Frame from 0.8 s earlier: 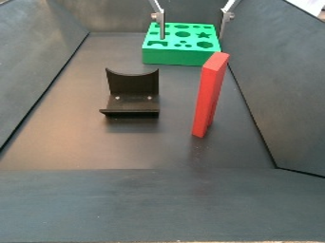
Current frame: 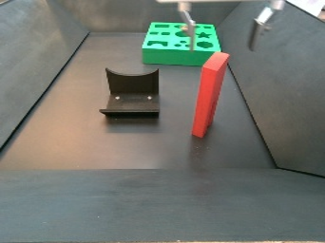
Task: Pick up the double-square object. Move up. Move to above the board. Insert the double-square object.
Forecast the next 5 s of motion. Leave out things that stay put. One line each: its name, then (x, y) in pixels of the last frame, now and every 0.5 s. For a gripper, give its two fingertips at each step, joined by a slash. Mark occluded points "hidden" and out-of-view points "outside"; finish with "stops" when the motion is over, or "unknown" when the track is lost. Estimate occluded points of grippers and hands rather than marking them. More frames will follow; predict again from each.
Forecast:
red double-square peg: (210, 94) (212, 95) (213, 95) (214, 93) (216, 86) (218, 79) (227, 65) (249, 42) (263, 22) (245, 10) (217, 3)
gripper: (194, 49)/(246, 49) (199, 66)/(248, 68) (193, 76)/(240, 79) (203, 85)/(223, 86) (205, 85)/(225, 85) (205, 79)/(226, 80) (212, 53)/(234, 54) (242, 21)/(266, 23) outside outside outside

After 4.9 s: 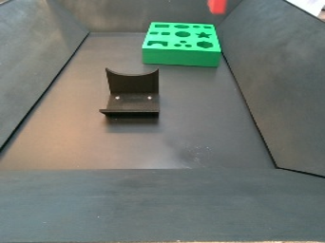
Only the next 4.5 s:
red double-square peg: (217, 3) hidden hidden hidden hidden hidden (175, 4) (172, 5) (167, 7) (162, 8)

